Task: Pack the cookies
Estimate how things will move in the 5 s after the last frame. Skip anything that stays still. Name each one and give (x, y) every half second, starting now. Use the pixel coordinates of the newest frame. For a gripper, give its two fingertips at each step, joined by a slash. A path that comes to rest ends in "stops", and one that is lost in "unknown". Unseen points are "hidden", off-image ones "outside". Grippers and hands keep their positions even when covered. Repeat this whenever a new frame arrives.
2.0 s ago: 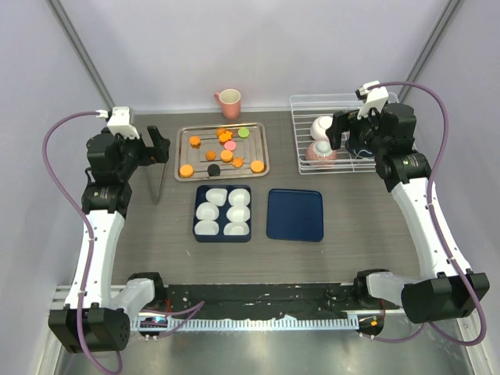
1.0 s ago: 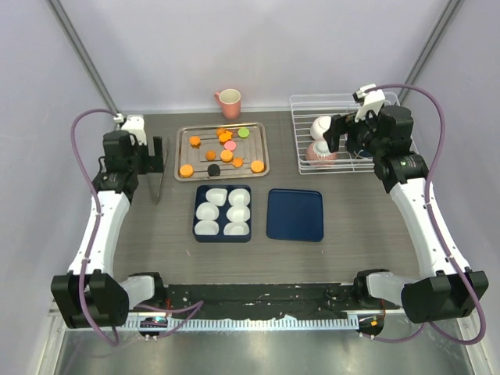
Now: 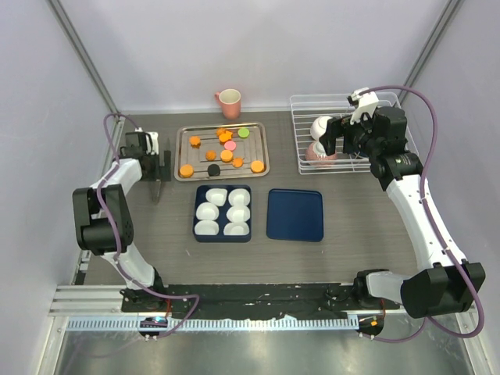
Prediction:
metal tongs: (157, 170) (157, 170) (157, 170) (157, 170) (157, 170) (156, 171) (153, 169) (150, 161) (147, 154) (166, 147) (179, 150)
robot's left gripper: (142, 178)/(167, 178) (141, 178)/(166, 177) (143, 181)/(167, 180) (146, 181)/(168, 179) (146, 181)/(167, 179) (147, 181)/(163, 179) (151, 182)/(161, 181) (145, 170)/(157, 169) (140, 161)/(153, 160) (157, 152)/(170, 153) (173, 157)/(185, 159)

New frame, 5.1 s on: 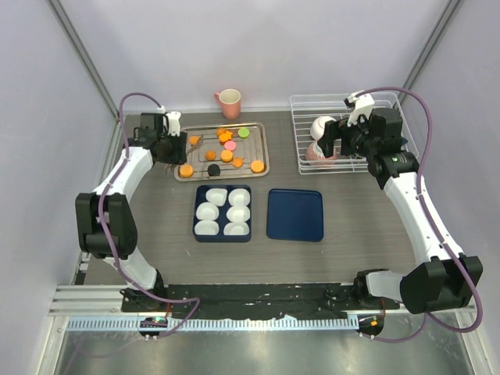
metal tongs: (181, 152) (184, 150) (185, 153) (186, 154) (187, 155) (186, 149) (188, 163) (190, 188) (190, 206) stops
orange flower cookie: (195, 141) (195, 141) (195, 141) (195, 141) (195, 140) (195, 134) (203, 146) (211, 169) (213, 190) (212, 193) (212, 194)
robot's left gripper: (173, 158)/(185, 159) (171, 152)/(184, 154) (173, 155)/(186, 156) (176, 157)/(189, 159) (180, 158)/(189, 159) (180, 156)/(189, 157) (179, 156)/(188, 158) (182, 192)/(189, 196) (180, 209)/(187, 214) stops

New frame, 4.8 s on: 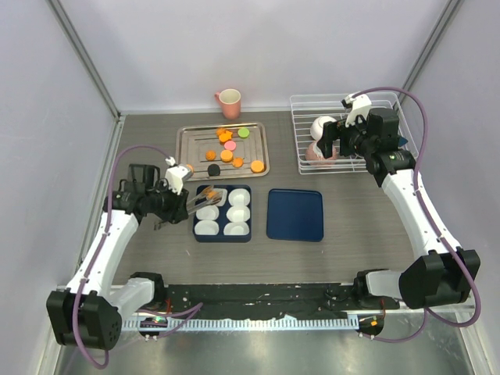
metal tongs: (191, 207) (191, 207) (190, 203) (185, 181) (190, 162) (193, 161) (194, 163) (194, 165) (194, 163) (191, 157) (195, 174)
orange swirl cookie: (210, 155) (210, 155) (210, 155) (210, 155) (210, 155) (210, 155) (209, 154) (209, 154) (208, 152) (207, 145) (220, 159)
robot's left gripper: (180, 211)/(188, 215) (180, 209)/(189, 215) (179, 208)/(189, 214) (173, 185)/(185, 191) (179, 164)/(191, 169) (182, 163)/(194, 167) (184, 166)/(194, 170) (183, 168)/(193, 172) (184, 170)/(192, 173) (181, 159)/(188, 162) (185, 178)/(191, 183)

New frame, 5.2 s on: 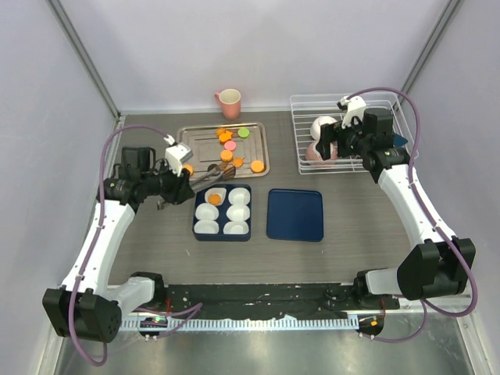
metal tongs: (198, 184) (208, 201) (209, 200) (209, 200) (210, 200) (210, 199) (209, 193) (208, 175) (209, 163) stops
orange swirl cookie: (227, 169) (236, 191) (236, 191) (236, 191) (237, 192) (239, 195) stops
robot's left gripper: (189, 188)/(195, 193) (199, 203)/(204, 208) (200, 201)/(206, 207) (201, 202)/(206, 207) (201, 202)/(207, 208) (201, 201)/(208, 208) (199, 198)/(207, 206) (199, 178)/(208, 185) (198, 165)/(208, 170) stops

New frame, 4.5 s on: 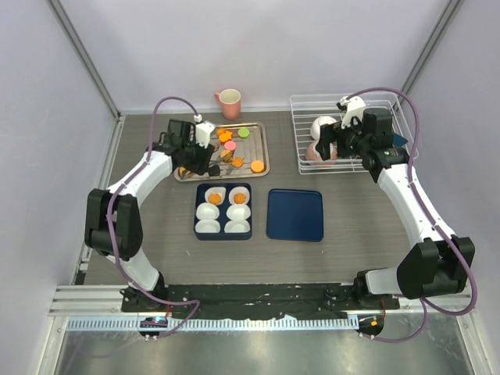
metal tongs: (208, 161) (208, 160) (208, 160) (206, 160) (200, 176) (198, 208) (199, 221) (201, 226) (202, 226) (203, 225) (204, 211)
round orange sandwich cookie: (226, 155) (225, 153) (225, 152) (224, 149) (227, 162) (231, 196) (233, 214) (234, 221) (236, 224) stops
robot's left gripper: (197, 163)/(207, 169) (198, 165)/(208, 171) (199, 167)/(207, 171) (197, 157)/(204, 161) (189, 179)/(196, 184) (189, 211)/(194, 218) (190, 222)/(195, 229) (192, 226)/(197, 232) (193, 225)/(198, 234) (193, 224)/(199, 235) (193, 217)/(200, 227)

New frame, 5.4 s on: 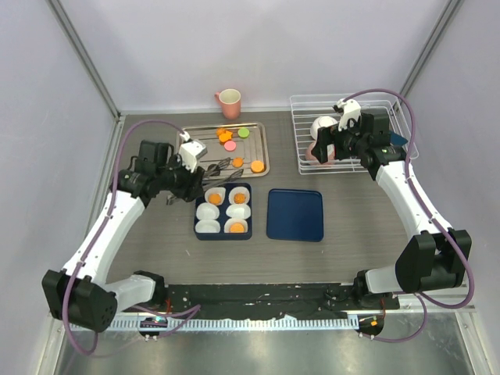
metal tongs: (205, 182) (211, 162) (215, 166) (216, 166) (216, 166) (215, 163) (207, 167) (190, 194) (180, 217) (177, 229) (177, 231)
orange swirl cookie: (237, 162) (237, 162) (237, 162) (237, 162) (236, 161) (234, 155) (228, 157) (215, 182) (207, 205) (205, 219) (205, 222)
robot's left gripper: (194, 184)/(204, 192) (200, 162)/(211, 168) (204, 166)/(214, 172) (205, 169)/(216, 174) (207, 169)/(215, 173) (207, 165)/(213, 169) (202, 159)/(208, 163) (183, 188)/(190, 194) (169, 221)/(176, 227) (169, 228)/(175, 235) (170, 231)/(175, 238)

